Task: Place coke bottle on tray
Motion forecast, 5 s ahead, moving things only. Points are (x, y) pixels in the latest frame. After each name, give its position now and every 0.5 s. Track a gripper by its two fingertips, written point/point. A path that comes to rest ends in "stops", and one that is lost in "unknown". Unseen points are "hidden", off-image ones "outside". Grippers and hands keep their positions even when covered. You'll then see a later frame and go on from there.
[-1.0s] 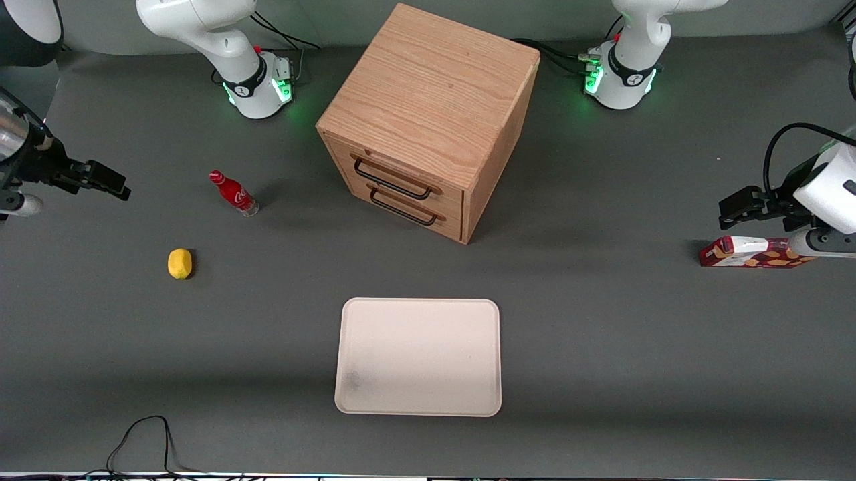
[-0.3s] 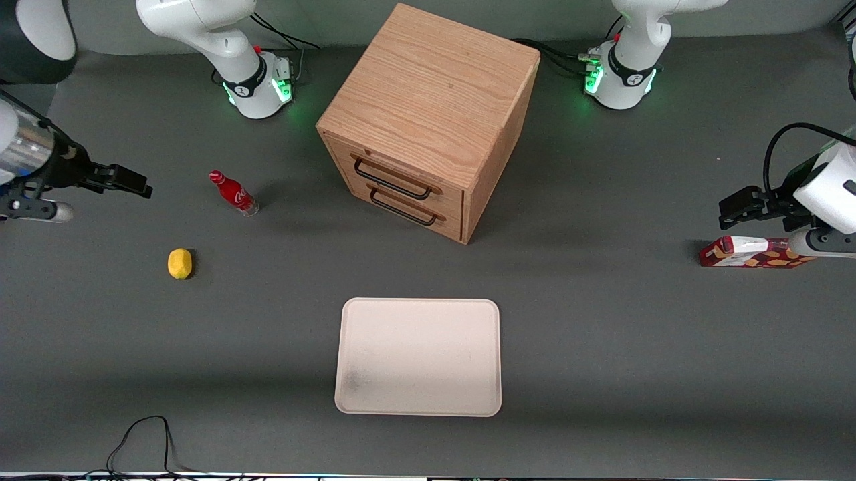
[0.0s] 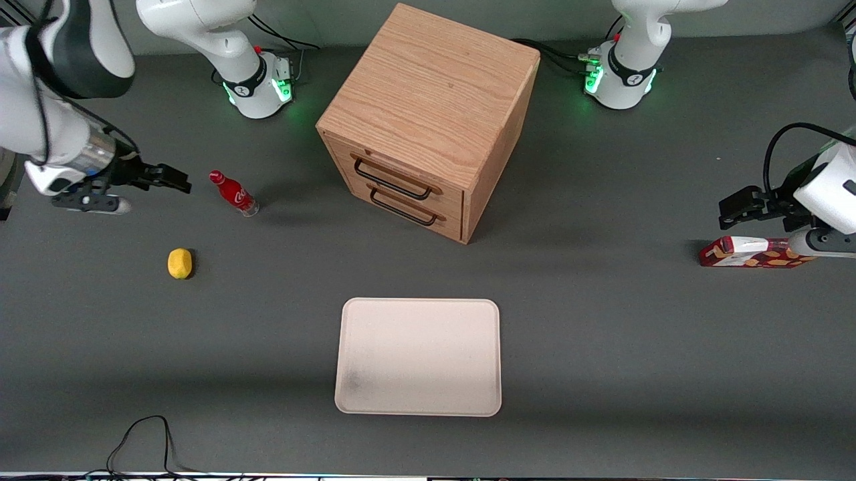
red coke bottle: (235, 194) (235, 194) (235, 194) (234, 199) (213, 228) (214, 280) (274, 330) (332, 379) (342, 374) (351, 368) (354, 367)
gripper: (151, 187)/(189, 190) (204, 182)/(238, 181) (210, 182)/(240, 180) (220, 184)/(232, 184) (188, 210)/(202, 210) (191, 265)/(209, 264) (273, 335)/(290, 333) (313, 367)/(328, 366) (331, 371)/(345, 370) (331, 373)/(349, 372) (311, 372)/(352, 369)

